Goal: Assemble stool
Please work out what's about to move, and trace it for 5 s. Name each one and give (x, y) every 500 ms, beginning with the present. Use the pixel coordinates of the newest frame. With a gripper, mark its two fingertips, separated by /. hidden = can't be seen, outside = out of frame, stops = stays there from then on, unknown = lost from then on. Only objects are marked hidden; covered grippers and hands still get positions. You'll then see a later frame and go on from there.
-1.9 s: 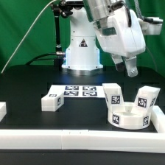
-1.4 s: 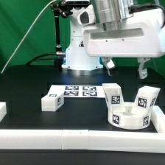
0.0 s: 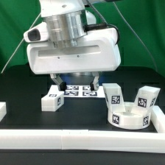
white stool leg: (53, 101) (53, 101) (53, 101) (53, 101) (53, 101) (53, 101) (52, 101) (53, 96) (59, 76) (58, 76) (64, 71)
gripper: (65, 91)/(92, 90) (39, 99)/(64, 100) (39, 99)/(63, 99) (33, 98)/(56, 98) (37, 98)/(59, 98) (38, 101)/(60, 103) (43, 102)/(57, 104) (46, 98)/(57, 99) (54, 73)/(66, 72) (51, 76)/(63, 76) (60, 68)/(74, 67)

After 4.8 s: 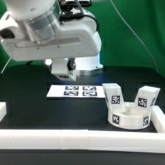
white stool leg: (64, 70) (65, 72) (75, 73) (86, 72) (95, 78) (101, 83) (135, 81) (134, 81) (133, 81) (132, 82) (131, 85)
gripper: (57, 70)/(70, 69) (57, 70)/(71, 70) (69, 65)/(82, 64) (73, 65)/(85, 64) (95, 76)/(107, 75) (97, 77)/(109, 77) (129, 76)/(142, 75) (129, 73)/(143, 72) (129, 72)/(143, 70) (124, 75)/(137, 73) (124, 78)/(137, 77)

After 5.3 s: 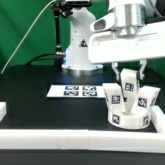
white stool leg: (130, 86) (131, 88) (132, 89) (128, 89) (127, 89) (124, 90) (123, 91) (122, 92) stops
round white stool seat with two legs: (130, 108) (130, 107) (131, 106) (129, 107) (128, 108) (125, 109) stops
gripper: (124, 80)/(138, 79) (126, 82)/(139, 82) (126, 83)/(140, 82) (122, 82)/(136, 82) (122, 83)/(135, 82) (119, 83)/(133, 83) (116, 81)/(140, 80) (116, 74)/(143, 71) (116, 72)/(144, 69) (114, 72)/(142, 69) (114, 73)/(142, 71)

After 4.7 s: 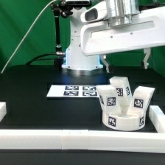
white stool leg: (121, 92) (121, 92) (121, 92) (121, 92) (121, 92) (121, 92) (120, 92) (120, 93) (123, 93) (128, 93) (131, 93)
round white stool seat with two legs: (125, 109) (125, 109) (125, 109) (125, 109) (125, 109) (125, 109) (124, 110) (123, 110) (124, 110) (132, 110) (132, 110)
gripper: (114, 72)/(141, 69) (117, 72)/(145, 70) (118, 73)/(143, 70) (122, 72)/(138, 70) (125, 77)/(139, 74) (120, 83)/(134, 80) (120, 83)/(129, 81) (119, 82)/(128, 81) (117, 82)/(130, 82) (122, 82)/(136, 82) (124, 82)/(137, 83)

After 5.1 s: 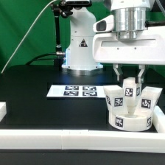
round white stool seat with two legs: (132, 110) (124, 108) stops
gripper: (125, 82)/(137, 83) (128, 82)/(135, 83) (130, 82)/(135, 84) (134, 76)/(153, 78) (128, 78)/(154, 78) (131, 80)/(158, 77) (132, 81)/(154, 78) (137, 81)/(148, 78) (141, 82)/(141, 79) (138, 86)/(130, 81) (135, 85)/(131, 83)

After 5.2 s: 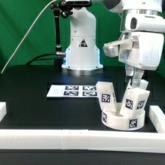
white stool leg: (134, 94) (133, 95) (131, 95) (129, 96) (123, 96) (122, 96) (122, 96) (122, 96) stops
round white stool seat with two legs: (123, 108) (122, 108) (118, 108) (112, 106) (108, 106) (109, 106) (110, 106) (110, 105) (111, 103) stops
gripper: (135, 85)/(131, 83) (132, 85)/(133, 83) (126, 86)/(133, 84) (118, 85)/(129, 85) (116, 86)/(130, 85) (116, 85)/(130, 86) (117, 85)/(130, 86) (120, 85)/(130, 86) (125, 84)/(131, 85) (125, 83)/(133, 86) (125, 82)/(144, 82)

